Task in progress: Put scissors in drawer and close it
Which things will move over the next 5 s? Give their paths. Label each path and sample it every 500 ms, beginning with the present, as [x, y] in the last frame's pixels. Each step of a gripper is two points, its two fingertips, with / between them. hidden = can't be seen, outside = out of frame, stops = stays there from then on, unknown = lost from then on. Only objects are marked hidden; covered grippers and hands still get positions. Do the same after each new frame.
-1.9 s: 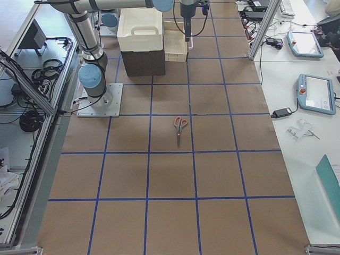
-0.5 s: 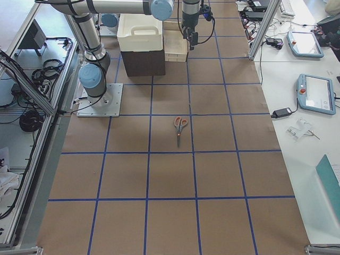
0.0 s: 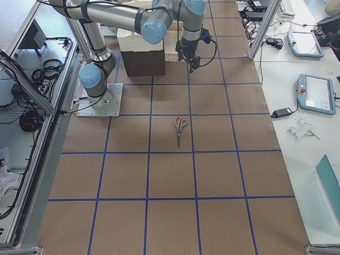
orange-handled scissors: [180, 129] [180, 129] [180, 129] [180, 129] [180, 129] [180, 129] [180, 129] [180, 129] [180, 129] [180, 125] [184, 110]
left gripper: [191, 72]/[180, 61] [188, 104]/[172, 95] [187, 114]/[171, 108] [187, 122]/[170, 119] [187, 129]/[170, 128] [185, 130]/[170, 130] [184, 132]/[170, 131] [183, 133]/[171, 133] [182, 133]/[175, 133] [182, 129]/[178, 129] [185, 113]/[182, 113]

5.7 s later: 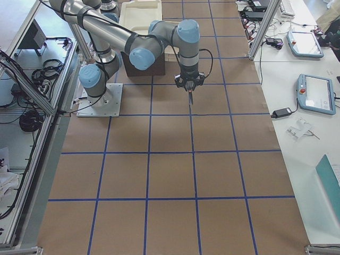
orange-handled scissors: [190, 88] [190, 63] [187, 45] [183, 32] [181, 32] [179, 32] [178, 35] [177, 37] [177, 40] stops
left gripper: [191, 89]/[188, 89] [191, 64]/[188, 64] [189, 47]/[186, 47] [185, 33]/[182, 33] [183, 33]/[180, 33] [181, 33]/[178, 33] [182, 34]/[176, 34] [183, 34]/[173, 34] [184, 34]/[171, 34] [190, 32]/[175, 32] [193, 32]/[179, 30]

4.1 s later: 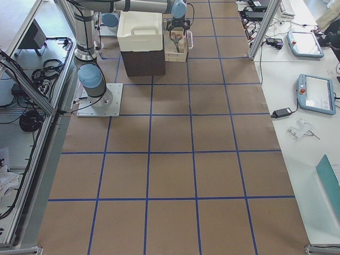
left gripper: [184, 35]/[171, 35] [191, 31]/[176, 31] [193, 33]/[179, 30] [192, 37]/[182, 30] [190, 38]/[183, 30] [188, 38]/[184, 31] [186, 38]/[184, 31] stops

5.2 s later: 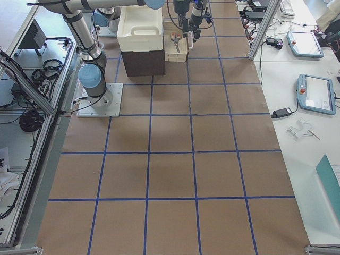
orange-handled scissors: [176, 40] [175, 40] [174, 40] [171, 40] [168, 39] hidden hidden hidden hidden hidden hidden
wooden drawer with white handle: [176, 41] [175, 41] [174, 41] [171, 41] [169, 40] [166, 40] [163, 40] [160, 40] [158, 40] [156, 40] [155, 40]
right gripper: [194, 42]/[194, 38] [193, 40]/[192, 36] [192, 39]/[191, 35] [189, 38]/[188, 34] [186, 37]/[185, 34] [183, 37]/[182, 34] [180, 38]/[179, 34] [177, 38]/[177, 34] [175, 39]/[175, 35] stops

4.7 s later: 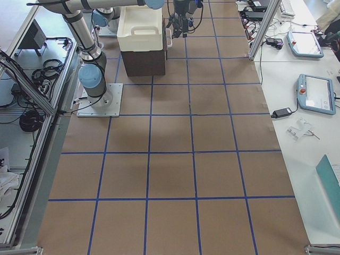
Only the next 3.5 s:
right gripper: [173, 39]/[172, 35] [175, 36]/[175, 33] [178, 34]/[177, 30] outside outside outside outside outside

